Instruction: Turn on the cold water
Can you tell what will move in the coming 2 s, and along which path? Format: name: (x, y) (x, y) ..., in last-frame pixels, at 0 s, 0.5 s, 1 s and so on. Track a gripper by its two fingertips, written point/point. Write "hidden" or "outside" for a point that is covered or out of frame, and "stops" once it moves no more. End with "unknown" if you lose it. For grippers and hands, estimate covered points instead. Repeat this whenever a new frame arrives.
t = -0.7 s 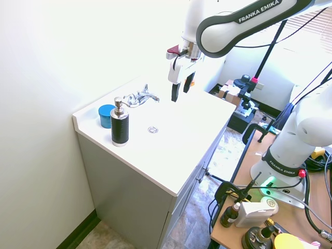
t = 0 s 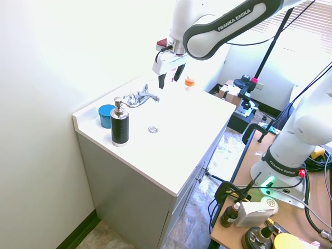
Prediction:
white robot gripper with black fingers: (161, 89)/(175, 81) (153, 81)/(168, 74) (149, 78)/(163, 72) (148, 80)/(162, 74) (149, 81)/(163, 75)

